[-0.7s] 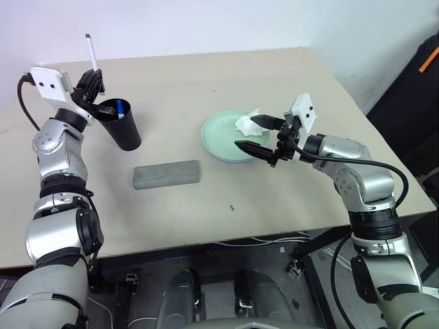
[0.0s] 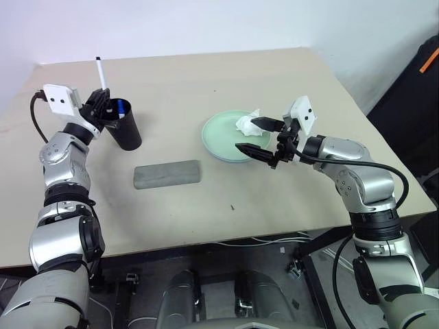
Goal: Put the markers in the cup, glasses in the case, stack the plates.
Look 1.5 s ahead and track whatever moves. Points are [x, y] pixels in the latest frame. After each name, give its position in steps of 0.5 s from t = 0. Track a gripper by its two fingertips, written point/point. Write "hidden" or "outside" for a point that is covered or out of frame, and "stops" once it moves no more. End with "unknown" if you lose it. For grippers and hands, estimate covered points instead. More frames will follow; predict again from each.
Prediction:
left gripper: [102, 89]/[108, 88] [94, 84]/[112, 87] [86, 86]/[114, 93] [87, 119]/[110, 135]
right gripper: [250, 121]/[235, 145] [250, 121]/[234, 145] [252, 121]/[236, 145] [269, 119]/[252, 141]

